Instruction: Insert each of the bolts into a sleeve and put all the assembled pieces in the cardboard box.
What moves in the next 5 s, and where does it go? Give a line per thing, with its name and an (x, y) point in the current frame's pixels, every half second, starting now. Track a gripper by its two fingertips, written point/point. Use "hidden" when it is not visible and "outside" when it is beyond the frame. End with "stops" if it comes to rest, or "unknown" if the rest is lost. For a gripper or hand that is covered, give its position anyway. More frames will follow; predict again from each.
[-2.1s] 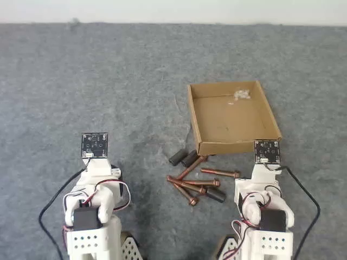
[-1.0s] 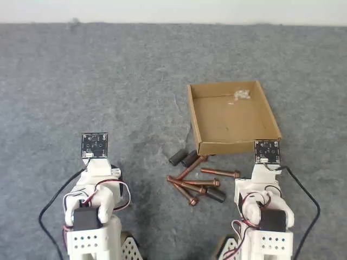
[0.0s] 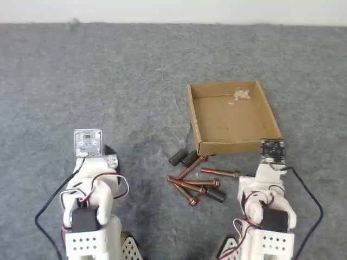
cardboard box: (233, 118) (233, 118) (233, 118) (233, 118) (221, 122) (219, 123) (214, 115) (191, 86) (187, 90) (183, 93) (180, 96)
left gripper: (102, 145)/(106, 145) (123, 122)/(126, 122) (144, 101)/(151, 100) (183, 118)/(203, 116) (179, 121)/(196, 120) (177, 121)/(188, 120) (171, 115)/(176, 115) (150, 99)/(153, 98) (146, 100)/(150, 100) (143, 102)/(147, 101) (135, 104)/(144, 103)
right gripper: (252, 175)/(256, 175) (256, 164)/(260, 164) stops

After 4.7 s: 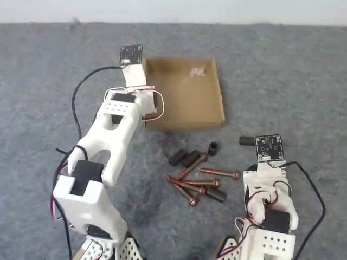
cardboard box: (184, 94) (178, 97) (165, 96) (175, 106) stops
left gripper: (142, 101)/(149, 101) (131, 106)/(141, 104) (112, 114)/(131, 107) (102, 116)/(120, 109) (95, 127)/(111, 120) (101, 135)/(116, 130) (101, 131)/(116, 127) stops
right gripper: (255, 164)/(259, 164) (255, 164)/(259, 164) (254, 164)/(258, 164) (254, 164)/(258, 164) (254, 164)/(258, 164) (225, 164)/(229, 163) (218, 158)/(223, 157) (203, 157)/(215, 152) (213, 152)/(228, 148) (211, 151)/(226, 147) (209, 150)/(224, 146)

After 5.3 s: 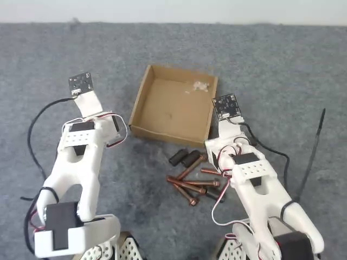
black sleeve: hidden hidden hidden hidden (216, 137) (216, 137) (234, 146) (247, 155) (260, 163) (266, 166) (266, 166)
left gripper: (101, 131)/(115, 127) (101, 131)/(115, 127) (101, 131)/(115, 127) (101, 131)/(115, 127) (101, 131)/(115, 127) (101, 131)/(115, 127) (101, 131)/(115, 127) (137, 144)/(151, 146) (174, 156)/(186, 165) (187, 160)/(198, 170) (183, 156)/(194, 166)
right gripper: (209, 149)/(224, 146) (209, 141)/(224, 139) (210, 140)/(226, 137) (210, 138)/(224, 135) (210, 136)/(221, 134) (211, 136)/(221, 134) (229, 144)/(239, 144) (242, 152)/(252, 152) (255, 160)/(265, 161) (261, 163)/(271, 164) (261, 162)/(272, 164)

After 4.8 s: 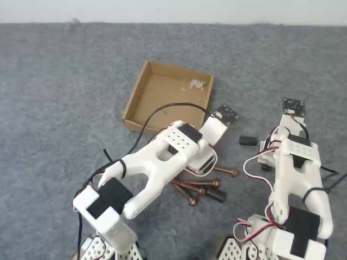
black sleeve: (266, 166) (266, 166) (266, 166) (266, 166) (264, 165) (262, 164) (256, 150) (243, 115) (231, 81) (213, 76) (203, 102)
left gripper: (185, 158)/(196, 168) (180, 153)/(191, 162) (179, 153)/(189, 160) (184, 155)/(189, 159) (165, 141)/(170, 144) (146, 127)/(151, 129) (128, 115)/(133, 115) (111, 105)/(116, 104) (93, 95)/(99, 93) (93, 96)/(99, 94) (97, 98)/(102, 97)
right gripper: (261, 162)/(272, 164) (261, 162)/(272, 164) (261, 162)/(271, 164) (261, 162)/(271, 164) (259, 162)/(269, 163) (257, 162)/(267, 163) (251, 148)/(261, 148) (238, 114)/(248, 113) (226, 79)/(236, 77) (208, 76)/(218, 73) (198, 102)/(209, 99)

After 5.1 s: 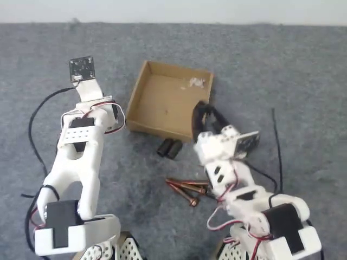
cardboard box: (170, 101) (170, 101) (170, 101) (170, 101) (173, 102) (185, 102) stops
black sleeve: (202, 108) (190, 123) (189, 120) (186, 117) (180, 121) (178, 122) (177, 123) (174, 127) hidden hidden hidden
copper bolt: hidden hidden hidden hidden (123, 82) (145, 85) (153, 92) (158, 99) (162, 104) (164, 105) (165, 107)
left gripper: (98, 98)/(103, 97) (98, 98)/(103, 97) (104, 97)/(110, 96) (111, 89)/(116, 89) (119, 83)/(125, 83) (142, 84)/(148, 85) (150, 89)/(157, 90) (155, 96)/(162, 97) (159, 101)/(166, 102) (161, 102)/(168, 103) (161, 104)/(168, 105)
right gripper: (197, 109)/(207, 106) (185, 125)/(195, 121) (184, 122)/(195, 119) (181, 119)/(192, 115) (175, 122)/(185, 118) (173, 123)/(183, 119) (172, 124)/(182, 120) (168, 128)/(179, 124) (165, 132)/(175, 128) (164, 136)/(174, 132) (165, 136)/(175, 132)

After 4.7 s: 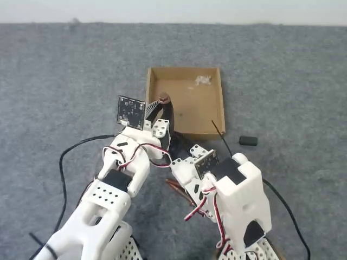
copper bolt: (164, 106) (165, 109) (166, 111) (167, 113) (168, 114) (169, 115) (172, 124) (177, 124) (181, 128) (181, 129) (186, 129)
left gripper: (161, 102)/(168, 103) (162, 105)/(169, 107) (162, 108)/(169, 110) (163, 109)/(170, 111) (164, 111)/(171, 112) (165, 112)/(172, 113) (168, 119)/(175, 121) (166, 117)/(180, 122) (162, 117)/(186, 128) (138, 104)/(165, 109) (122, 104)/(145, 106)
right gripper: (164, 137)/(174, 133) (166, 135)/(176, 131) (168, 133)/(178, 129) (168, 133)/(178, 129) (168, 133)/(178, 129) (169, 133)/(178, 129) (169, 132)/(179, 128) (173, 130)/(183, 127) (176, 129)/(186, 125) (176, 129)/(186, 125) (180, 128)/(190, 124)

